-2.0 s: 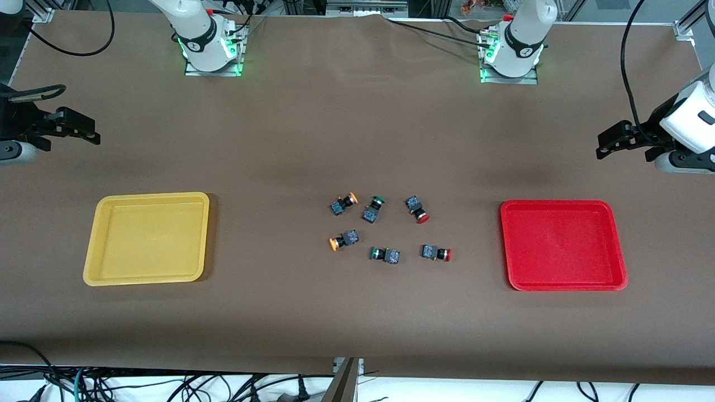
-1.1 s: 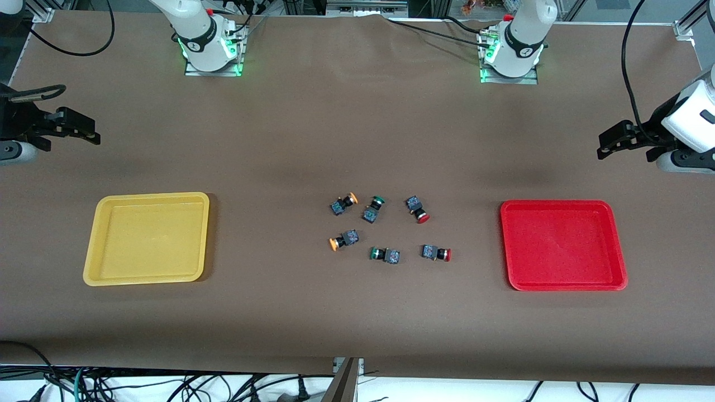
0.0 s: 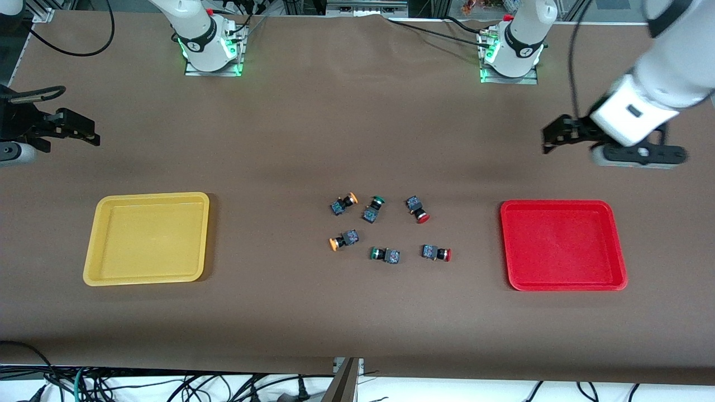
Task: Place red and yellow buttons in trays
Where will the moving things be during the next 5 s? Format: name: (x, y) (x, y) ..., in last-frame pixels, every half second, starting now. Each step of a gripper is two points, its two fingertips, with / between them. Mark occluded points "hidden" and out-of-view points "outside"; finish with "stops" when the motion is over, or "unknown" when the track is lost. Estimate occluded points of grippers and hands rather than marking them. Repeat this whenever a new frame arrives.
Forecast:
red push button: (417, 209) (417, 209) (417, 209) hidden hidden hidden hidden hidden (489, 224) (532, 227) (556, 227)
yellow push button: (344, 203) (344, 203) (344, 203) (344, 203) (344, 203) (344, 203) (344, 203) (344, 203) (344, 203) (344, 203) (331, 211)
robot's left gripper: (545, 150)/(589, 152) (446, 150)/(484, 140) (420, 168)/(450, 147) (408, 203)/(433, 183) (405, 220)/(429, 203) (404, 218)/(428, 204) (406, 214)/(426, 204) (416, 218)/(427, 213) (456, 224)/(467, 219) (528, 234)/(542, 232) (561, 227)/(575, 230)
robot's right gripper: (51, 148)/(97, 142) (54, 151)/(99, 146) (75, 170)/(116, 164) (106, 201)/(144, 195) (170, 216)/(206, 215) (242, 210)/(274, 219) (298, 207)/(323, 224) (317, 203)/(339, 221) (325, 199)/(346, 217) (333, 202)/(346, 214) (328, 214)/(337, 222)

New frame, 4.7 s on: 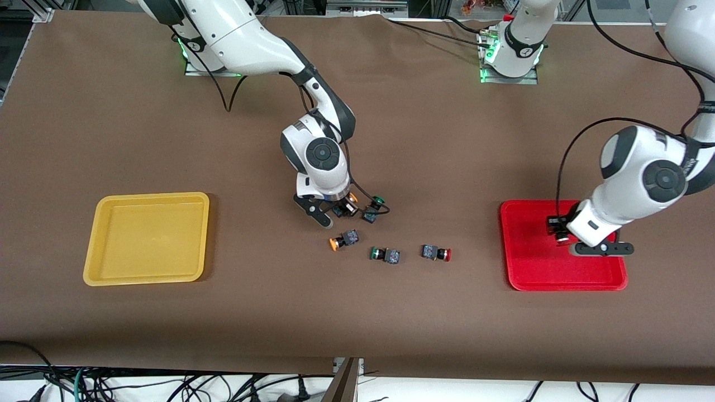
red push button: (556, 228) (556, 227) (533, 231) stops
yellow push button: (344, 203) (323, 215) (236, 219) (158, 225) (126, 228) (122, 230) (123, 230) hidden hidden (123, 230) (123, 230)
robot's left gripper: (550, 231)/(565, 231) (551, 229)/(564, 233) (526, 236)/(539, 238) (524, 236)/(554, 242) (535, 230)/(571, 235) (487, 232)/(521, 231) (441, 235)/(471, 224) (437, 257)/(448, 227) (441, 263)/(443, 233) (436, 265)/(438, 236) (437, 264)/(438, 240)
robot's right gripper: (335, 205)/(344, 213) (311, 219)/(322, 226) (229, 225)/(243, 229) (143, 231)/(157, 233) (117, 232)/(131, 234) (114, 233)/(127, 234) (109, 238)/(138, 238) (143, 241)/(173, 241) (216, 229)/(244, 239) (283, 215)/(305, 234) (324, 216)/(343, 238)

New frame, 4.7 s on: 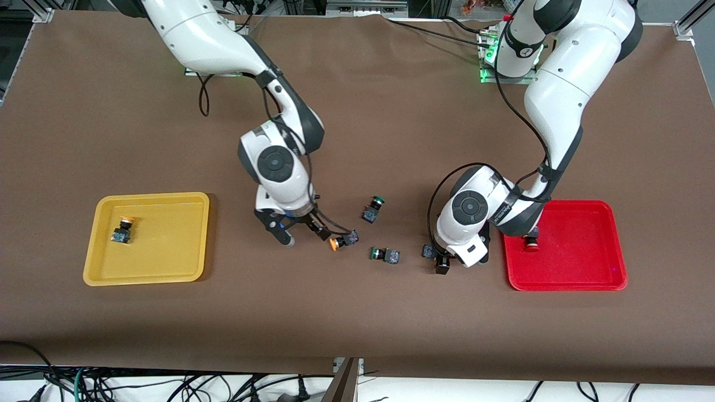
red push button: (437, 254) (437, 252) (476, 250) (517, 248) (565, 240) (595, 234) (584, 234) (577, 234) stops
yellow push button: (344, 240) (344, 240) (344, 240) (344, 240) (317, 248) (268, 257) (207, 248) (162, 239) (162, 231) stops
robot's left gripper: (437, 266)/(440, 237) (437, 262)/(438, 245) (449, 265)/(452, 252) (503, 261)/(511, 249) (570, 249)/(583, 243) (586, 239)/(599, 238) (569, 236)/(582, 237) (569, 238)/(591, 239) (588, 234)/(624, 235) (619, 214)/(660, 215) (635, 190)/(677, 191)
robot's right gripper: (300, 215)/(321, 235) (333, 218)/(351, 240) (340, 221)/(358, 242) (343, 227)/(354, 240) (327, 241)/(336, 250) (270, 242)/(282, 249) (188, 235)/(202, 239) (157, 231)/(170, 233) (156, 224)/(169, 224) (140, 228)/(166, 228) (97, 217)/(134, 215)

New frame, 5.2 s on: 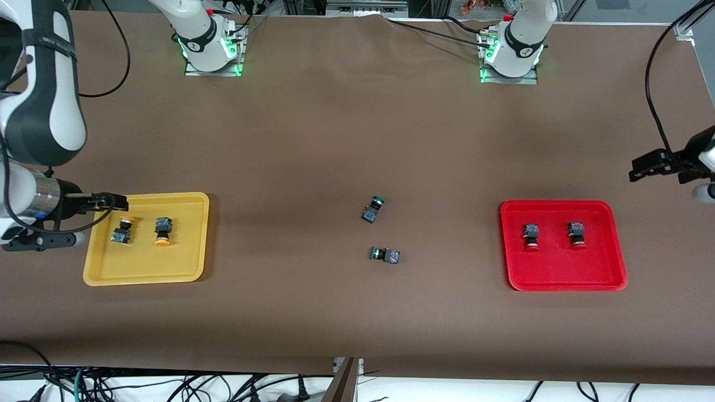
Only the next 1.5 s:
robot's left gripper: (632, 178)/(678, 179) (617, 159)/(664, 162) (612, 155)/(658, 158) (609, 152)/(656, 156)
robot's right gripper: (87, 210)/(125, 208) (61, 194)/(104, 191) (51, 169)/(96, 165) (28, 118)/(77, 114)

